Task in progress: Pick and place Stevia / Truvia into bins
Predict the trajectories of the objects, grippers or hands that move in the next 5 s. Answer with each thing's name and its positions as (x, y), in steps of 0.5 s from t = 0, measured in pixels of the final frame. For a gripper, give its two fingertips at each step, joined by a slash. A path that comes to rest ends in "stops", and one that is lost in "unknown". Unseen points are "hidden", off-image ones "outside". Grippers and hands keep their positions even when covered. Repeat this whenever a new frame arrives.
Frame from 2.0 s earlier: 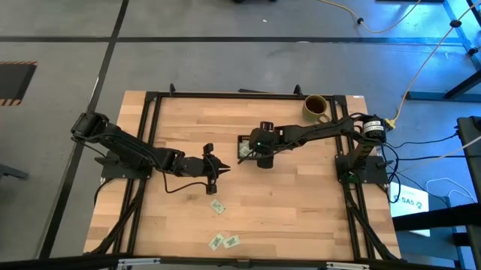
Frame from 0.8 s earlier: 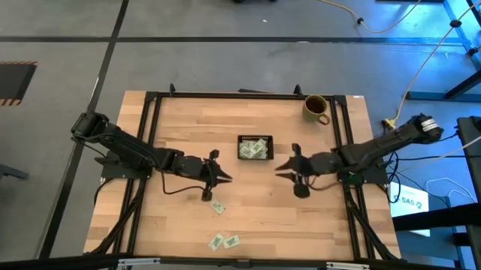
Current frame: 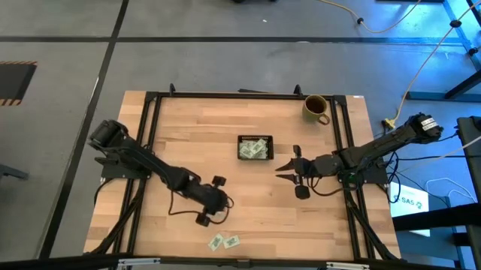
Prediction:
robot's left gripper: (228, 205)/(226, 210) (219, 206)/(218, 209) (218, 207)/(218, 208) (241, 190)/(241, 190) (257, 155)/(257, 155) (254, 149)/(255, 150) (249, 154)/(249, 157) (229, 202)/(227, 205) (223, 230)/(221, 233) (221, 238)/(220, 241) (220, 238)/(220, 239)

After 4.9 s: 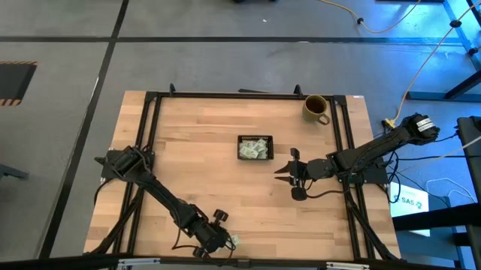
green sweetener packet: hidden (230, 224) (251, 171) (257, 149) stops
green sweetener packet: (232, 241) (230, 236) (230, 236) (230, 236) (230, 236) (230, 236) hidden hidden hidden (257, 163) (257, 155)
robot's left gripper: (220, 238)/(219, 239) (226, 225)/(226, 225) (253, 166)/(253, 166) (253, 147)/(253, 147) (251, 145)/(251, 148) (240, 200)/(238, 203) (233, 233)/(230, 236) (230, 235)/(229, 238) (227, 229)/(227, 229) (247, 183)/(247, 183) (257, 147)/(257, 147)

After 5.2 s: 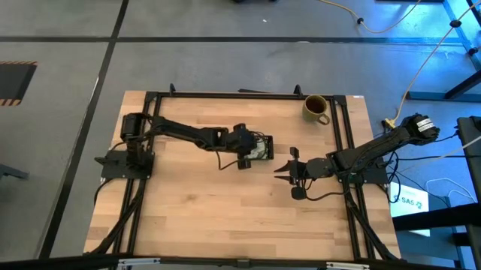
robot's left gripper: (255, 148)/(255, 148) (252, 147)/(253, 151) (234, 139)/(234, 142) (211, 135)/(211, 136) (199, 134)/(199, 134) (192, 133)/(192, 133) stops
robot's right gripper: (275, 177)/(275, 172) (275, 177)/(275, 172) (288, 166)/(288, 161) (302, 153)/(302, 149) (306, 152)/(306, 148) (306, 153)/(306, 148) (306, 152)/(306, 148) (306, 152)/(307, 147) (306, 152)/(307, 148) (304, 153)/(304, 149) (305, 142)/(307, 138)

